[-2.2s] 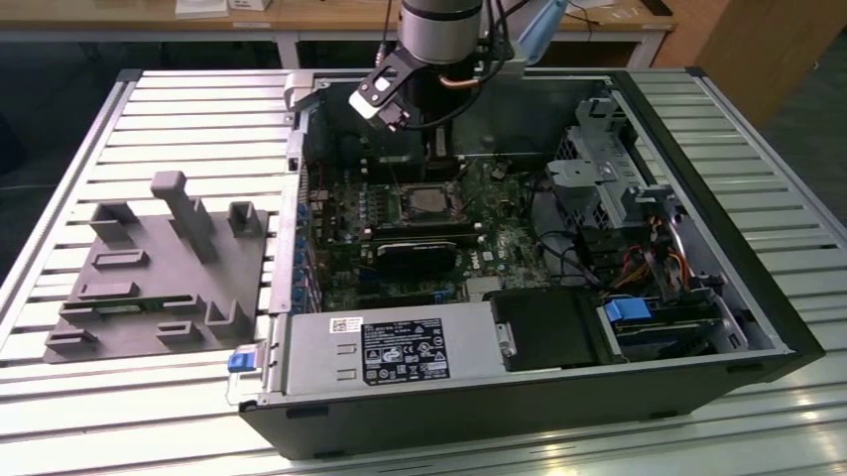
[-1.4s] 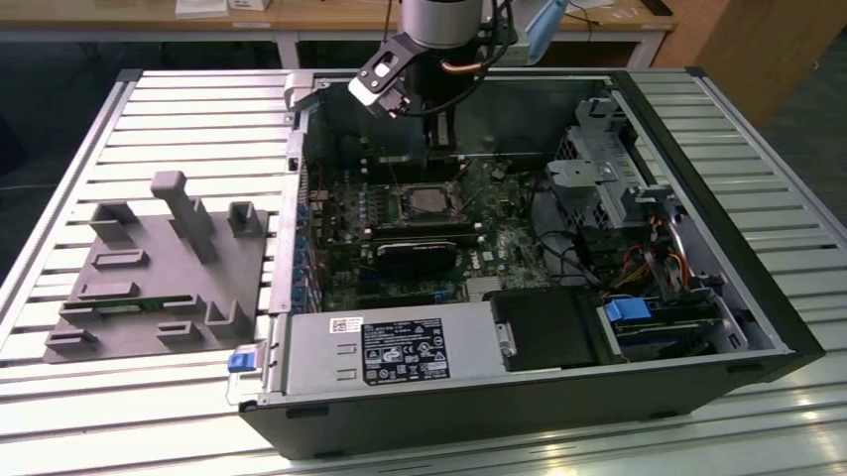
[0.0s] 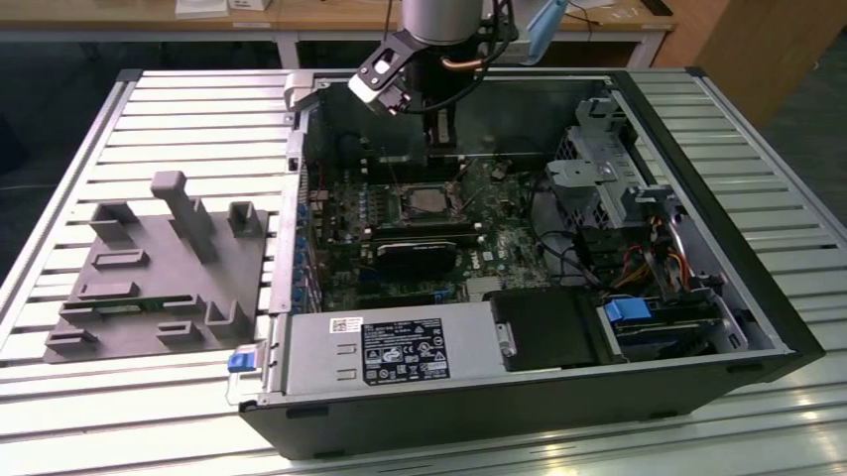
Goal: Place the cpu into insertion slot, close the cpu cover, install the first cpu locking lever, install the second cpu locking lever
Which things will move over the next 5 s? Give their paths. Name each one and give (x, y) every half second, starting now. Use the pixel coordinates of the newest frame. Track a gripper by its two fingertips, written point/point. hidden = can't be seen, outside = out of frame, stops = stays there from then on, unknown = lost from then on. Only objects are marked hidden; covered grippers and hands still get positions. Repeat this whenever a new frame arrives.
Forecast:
gripper: (436, 174)/(436, 174) (440, 174)/(440, 174) (447, 174)/(447, 174) (456, 173)/(456, 173) (466, 173)/(466, 173) (475, 172)/(475, 172) (485, 172)/(485, 171) (495, 171)/(495, 171) (499, 172)/(499, 172) (499, 177)/(499, 176) (499, 181)/(499, 180)

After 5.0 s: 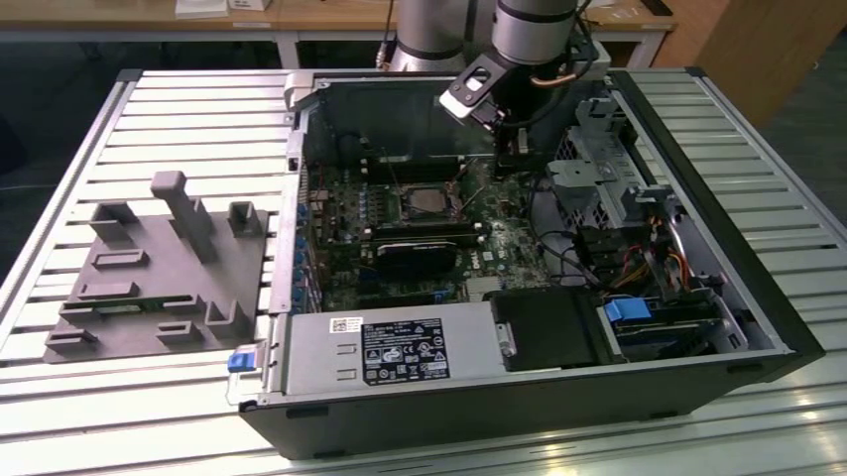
metal cpu locking lever: (470, 200) (469, 198) (468, 197) (467, 195) (465, 193) (459, 189) (453, 187) (447, 188) (442, 190) stops
gripper: (499, 181)/(499, 180) (499, 181)/(499, 181) (495, 182)/(495, 182) (488, 182)/(488, 182) (486, 182)/(486, 182) (479, 183)/(479, 183) (471, 183)/(471, 183) (466, 184)/(466, 184) (463, 184)/(463, 184) (458, 185)/(458, 184) (451, 186)/(451, 185)

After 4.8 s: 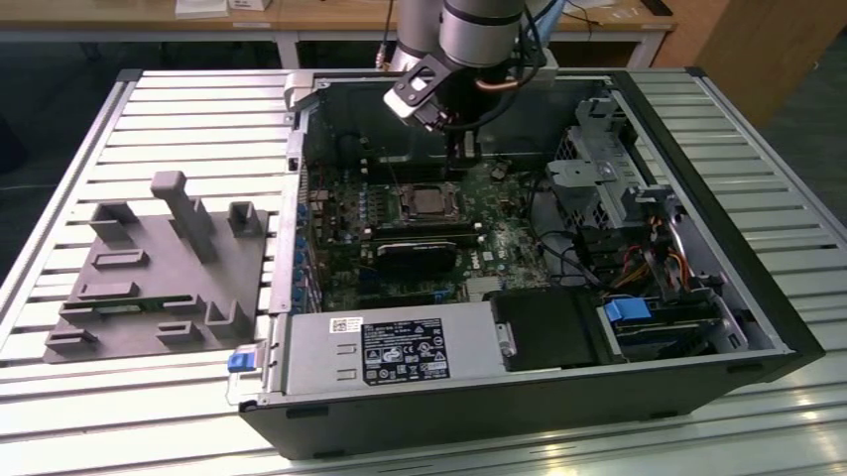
gripper: (454, 185)/(454, 185) (448, 186)/(448, 186) (446, 188)/(446, 187) (442, 190)/(442, 189) (437, 191)/(437, 191) stops

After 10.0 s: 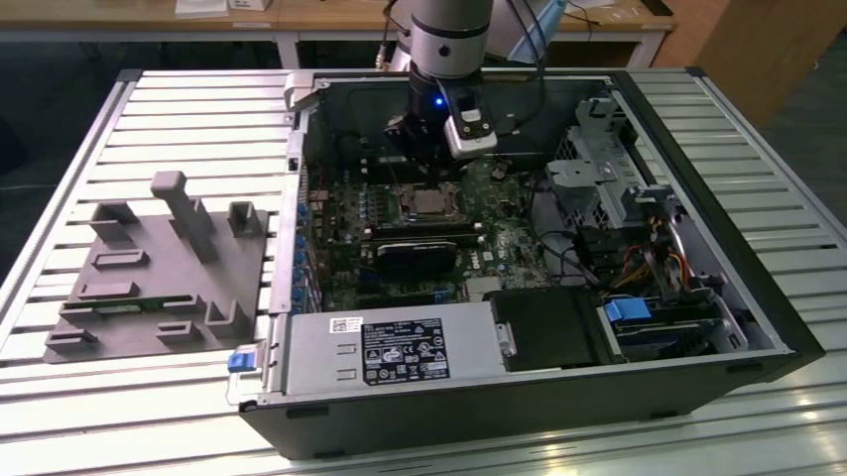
gripper: (433, 192)/(433, 192) (433, 193)/(433, 193) (433, 193)/(433, 193) (433, 195)/(433, 195) (434, 197)/(433, 197) (431, 199)/(430, 199) (426, 200)/(426, 200) (425, 201)/(425, 201) (423, 201)/(423, 201) (421, 203)/(421, 203) (415, 205)/(415, 205)

